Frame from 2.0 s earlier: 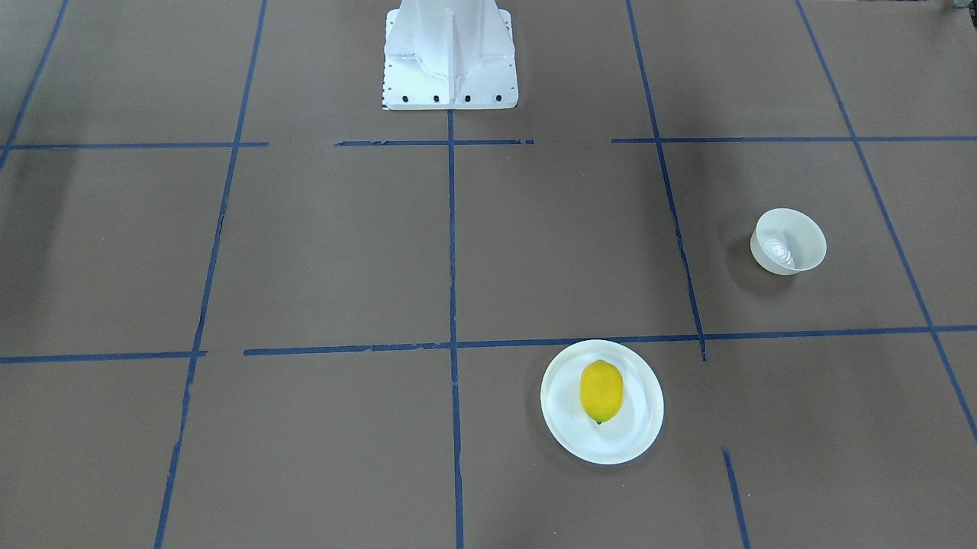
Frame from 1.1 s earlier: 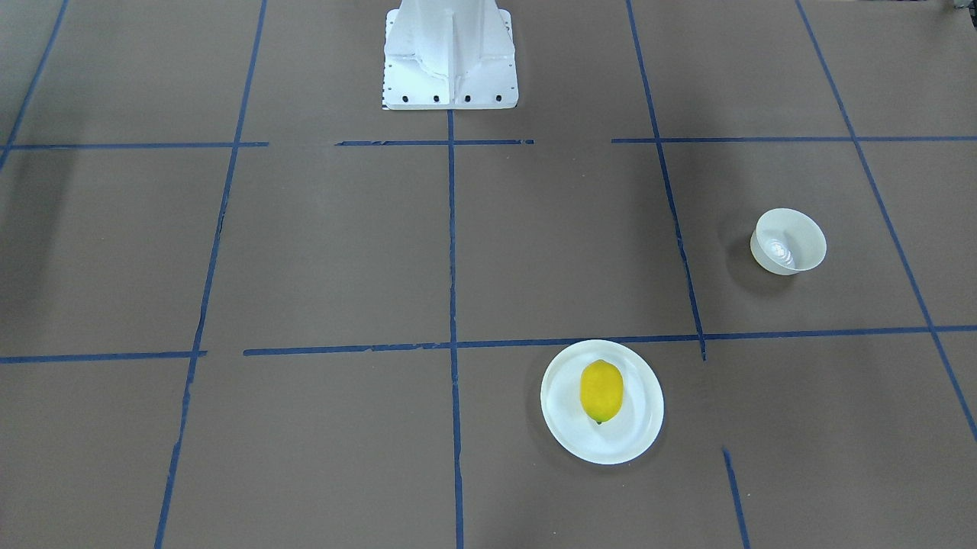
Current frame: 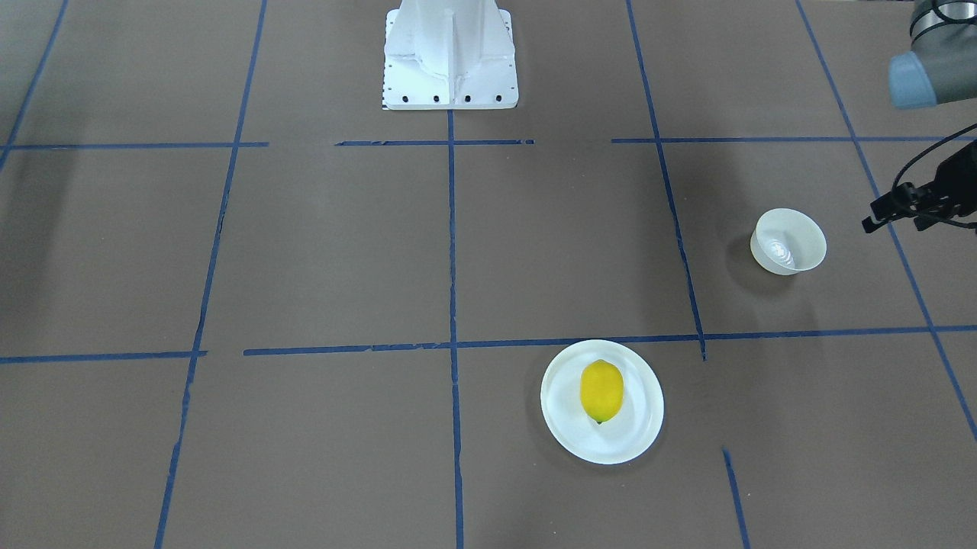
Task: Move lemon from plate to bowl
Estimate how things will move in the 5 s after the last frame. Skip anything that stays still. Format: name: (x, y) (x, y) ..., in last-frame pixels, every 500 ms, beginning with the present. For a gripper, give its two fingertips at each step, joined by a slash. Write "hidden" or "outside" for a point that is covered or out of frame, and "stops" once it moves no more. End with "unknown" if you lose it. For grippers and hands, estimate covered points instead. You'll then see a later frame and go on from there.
yellow lemon: (601, 392) (601, 392) (601, 392) (601, 392) (601, 392) (601, 392) (601, 392) (624, 370) (671, 324) (736, 272) (797, 228)
black robot gripper: (921, 226)/(971, 227) (815, 281)/(869, 283) (710, 337)/(768, 339) (627, 379)/(686, 382) (599, 386)/(656, 388) (582, 392)/(634, 393) (582, 395)/(628, 396) (603, 373)/(647, 375) (649, 323)/(695, 326) (713, 270)/(760, 272) (774, 227)/(820, 228)

